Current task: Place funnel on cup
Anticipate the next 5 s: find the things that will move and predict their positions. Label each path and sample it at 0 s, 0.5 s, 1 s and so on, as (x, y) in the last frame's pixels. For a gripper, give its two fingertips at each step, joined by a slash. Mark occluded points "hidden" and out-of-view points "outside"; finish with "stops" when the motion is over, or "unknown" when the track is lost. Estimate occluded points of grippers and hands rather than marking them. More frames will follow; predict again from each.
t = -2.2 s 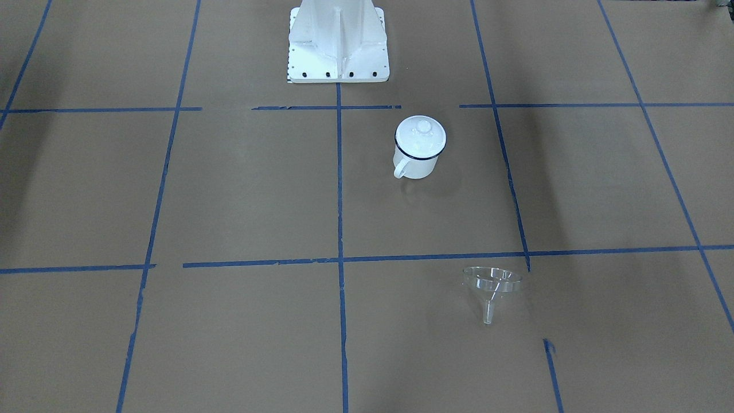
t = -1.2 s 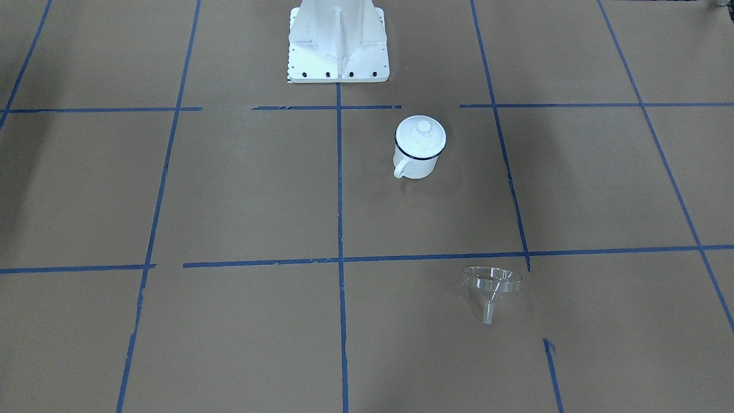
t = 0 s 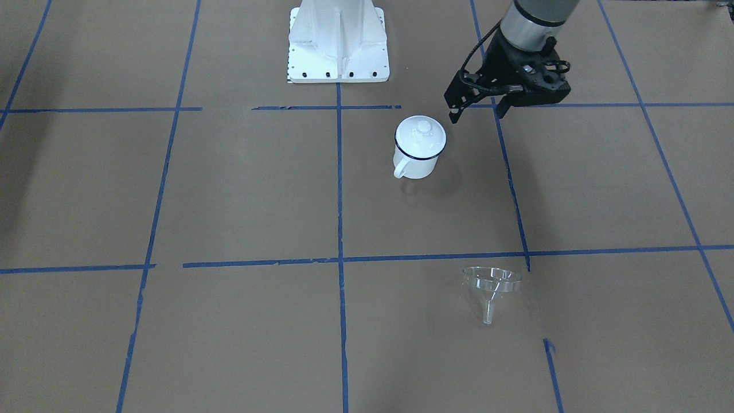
robot's left gripper: (501, 118)/(458, 121) (462, 124)/(421, 129) (454, 129)/(413, 133) (445, 127)/(404, 130) (442, 129)/(406, 133) (437, 131)/(411, 134) (436, 130)/(411, 133) (435, 131)/(413, 134) (435, 132)/(413, 134) (431, 132)/(417, 133) (438, 122)/(428, 123)

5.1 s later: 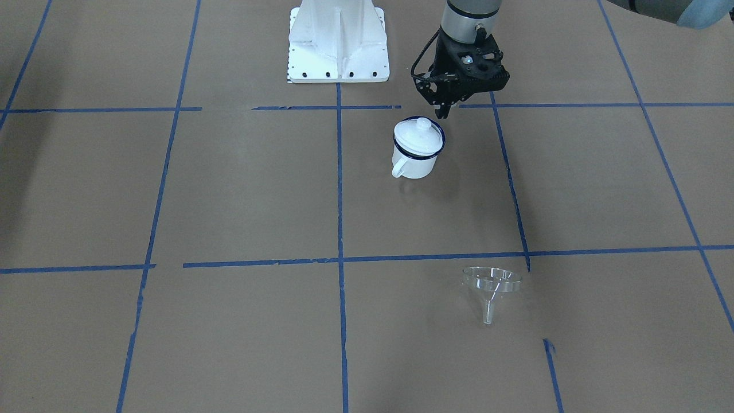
robot's left gripper: (444, 117)/(437, 117) (456, 116)/(455, 116) (457, 117)/(457, 117) (457, 118)/(457, 118) (457, 117)/(456, 117) (466, 119)/(446, 121) (474, 127)/(430, 132) (463, 136)/(421, 139) (461, 136)/(420, 139) (446, 126)/(407, 127) (447, 115)/(408, 115)

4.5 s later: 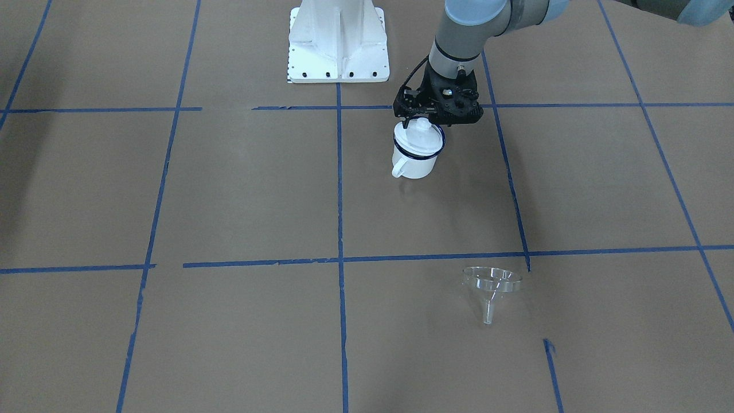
white round lid with knob: (419, 134) (419, 134) (419, 134) (419, 134) (419, 134) (420, 134) (425, 134) (431, 134) (449, 145) (474, 162) (491, 177)
robot's left gripper: (446, 125)/(406, 126) (448, 114)/(409, 114) (449, 109)/(415, 112) (440, 112)/(408, 116) (435, 118)/(409, 122) (430, 122)/(413, 124) (427, 121)/(415, 123) (430, 117)/(418, 118) (463, 120)/(449, 122) (490, 139)/(475, 140) (502, 165)/(488, 166)

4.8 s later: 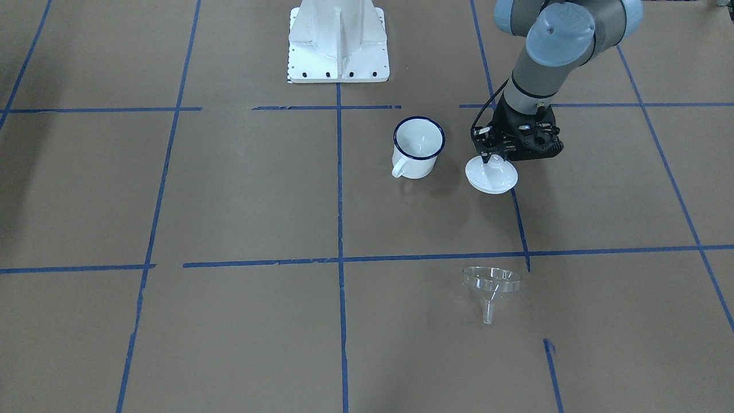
white round lid with knob: (491, 173) (492, 184) (493, 194) (493, 201) stops
clear funnel: (491, 287) (491, 287) (491, 287) (491, 287) (491, 287) (491, 287) (492, 287) (497, 285) (514, 251) (491, 189) (456, 123)
robot's left gripper: (499, 158)/(484, 159) (504, 177)/(490, 178) (513, 180)/(481, 181) (512, 175)/(472, 178) (509, 219)/(483, 239) (507, 268)/(492, 293) (503, 285)/(491, 306) (494, 297)/(493, 299) (505, 265)/(504, 267) (498, 179)/(495, 180) (429, 120)/(426, 121)

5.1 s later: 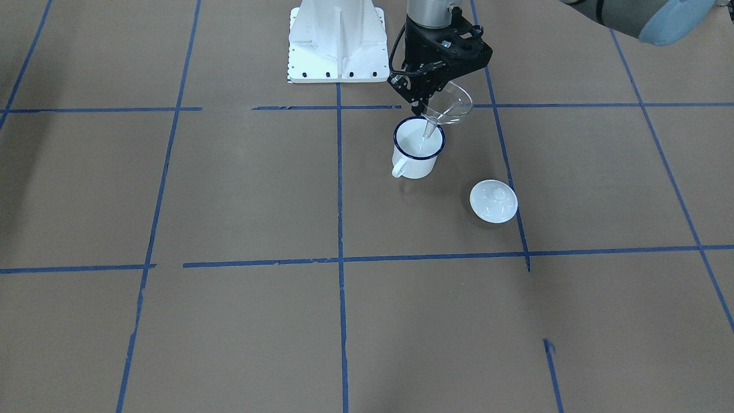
clear funnel: (446, 106) (435, 109) (426, 119) (420, 133) stops
robot's left gripper: (420, 114)/(417, 115) (408, 118)/(406, 119) (404, 125)/(401, 126) (416, 129)/(387, 140) (413, 124)/(372, 135) (478, 137)/(431, 145) (686, 161)/(629, 161) outside outside outside outside

